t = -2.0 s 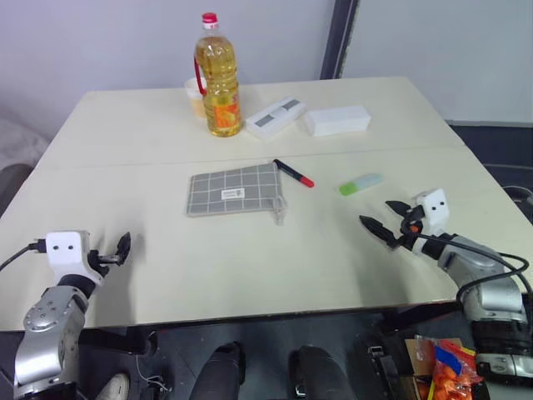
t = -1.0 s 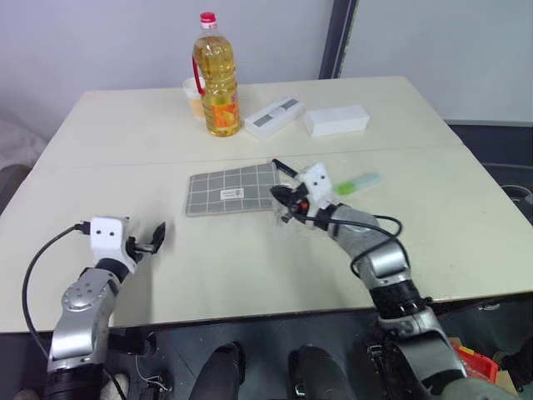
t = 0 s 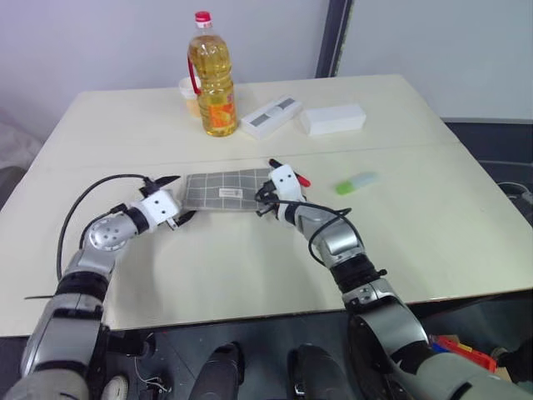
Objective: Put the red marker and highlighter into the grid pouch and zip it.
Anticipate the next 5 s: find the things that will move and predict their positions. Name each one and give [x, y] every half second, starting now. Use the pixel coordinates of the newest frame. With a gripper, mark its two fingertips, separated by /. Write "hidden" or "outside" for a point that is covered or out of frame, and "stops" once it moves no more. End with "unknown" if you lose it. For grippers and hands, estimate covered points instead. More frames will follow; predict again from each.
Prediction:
gray grid pouch: [230, 191] [232, 189] [223, 192] [215, 206] [214, 208] [213, 208] [210, 208] [205, 199] [207, 200] [215, 195] [225, 188]
left gripper: [181, 177]/[198, 209] [202, 194]/[202, 208] [193, 203]/[192, 211] [190, 223]/[195, 234] [185, 218]/[203, 239] [176, 213]/[192, 241] [202, 219]/[197, 232] [185, 215]/[187, 222] [190, 217]/[192, 225] [197, 212]/[200, 219] [206, 205]/[208, 212]
right gripper: [257, 193]/[261, 188] [260, 194]/[263, 189] [257, 188]/[260, 184] [255, 191]/[259, 187] [254, 203]/[257, 199] [251, 203]/[255, 199] [250, 203]/[253, 199] [267, 194]/[291, 178] [256, 196]/[273, 184] [234, 209]/[241, 201] [204, 224]/[207, 219]

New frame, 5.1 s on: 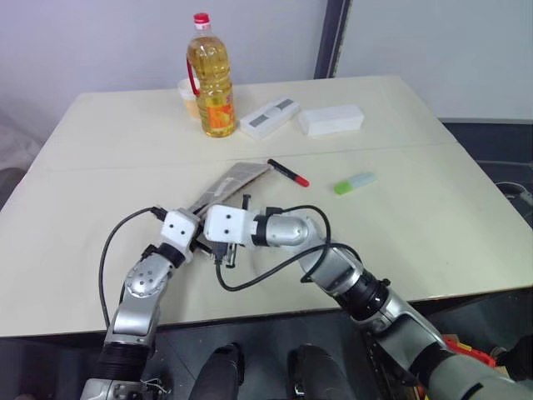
gray grid pouch: [227, 187] [218, 186] [208, 189] [208, 190] [223, 182] [234, 183] [237, 193] [244, 205] [250, 209] [250, 201] [243, 183]
red and black marker: [289, 173] [289, 173] [290, 172] [294, 171] [300, 173] [294, 189] [290, 195] [275, 208] [265, 212] [261, 201] [250, 185]
left gripper: [207, 204]/[210, 210] [197, 202]/[201, 208] [189, 206]/[193, 211] [189, 208]/[194, 214] [195, 200]/[201, 205] [205, 201]/[212, 205] [211, 209]/[217, 214] [221, 219]/[224, 226] [225, 222]/[228, 229] [221, 213]/[226, 219] [218, 200]/[223, 206]
right gripper: [198, 227]/[200, 223] [238, 212]/[247, 198] [276, 194]/[288, 178] [298, 177]/[305, 172] [308, 182]/[314, 176] [304, 197]/[309, 189] [302, 202]/[306, 192] [290, 213]/[292, 203] [281, 215]/[284, 195] [292, 199]/[303, 170] [342, 165]/[368, 163]

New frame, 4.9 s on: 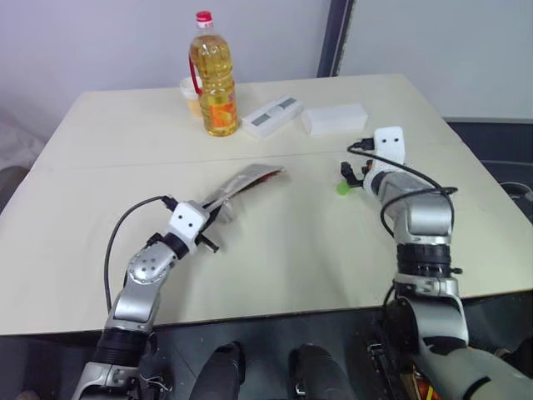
gray grid pouch: [242, 183] [246, 182] [246, 182] [244, 177] [249, 186] [255, 197] [262, 203] [267, 193] [268, 180] [271, 165] [278, 164]
red and black marker: [250, 185] [252, 183] [252, 182] [248, 176] [252, 186] [259, 196] [266, 201] [270, 190] [271, 178] [275, 162] [280, 162]
green highlighter: [358, 183] [356, 182] [352, 177] [317, 155] [295, 184] [288, 196] [274, 206] [273, 195] [270, 181] [272, 166] [277, 166]
left gripper: [217, 200]/[222, 206] [219, 199]/[225, 204] [219, 198]/[225, 202] [214, 193]/[220, 198] [218, 199]/[224, 205] [225, 208]/[230, 214] [232, 213]/[236, 220] [234, 202]/[240, 208] [235, 190]/[242, 195] [240, 179]/[247, 182] [245, 178]/[252, 181]
right gripper: [343, 162]/[371, 161] [340, 177]/[358, 173] [343, 180]/[355, 177] [325, 168]/[331, 160] [308, 190]/[309, 180] [300, 199]/[300, 189] [282, 207]/[281, 198] [285, 200]/[290, 169] [285, 197]/[300, 157] [264, 197]/[287, 174] [257, 191]/[271, 180]

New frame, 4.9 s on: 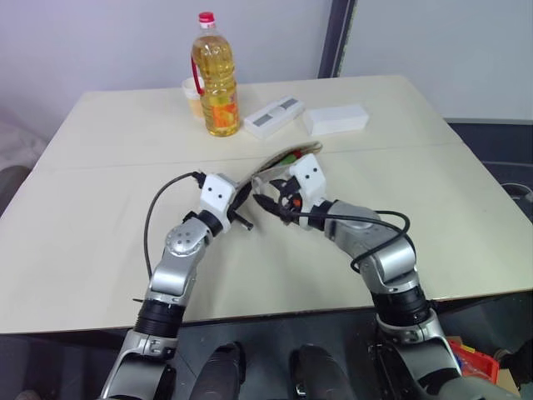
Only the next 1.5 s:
gray grid pouch: [278, 164] [277, 164] [266, 179] [256, 194]
left gripper: [246, 178]/[252, 182] [245, 177]/[252, 179] [231, 188]/[239, 197] [217, 199]/[226, 215]
right gripper: [252, 195]/[269, 182] [276, 174]/[279, 171] [300, 175]/[308, 169] [325, 176]/[337, 167]

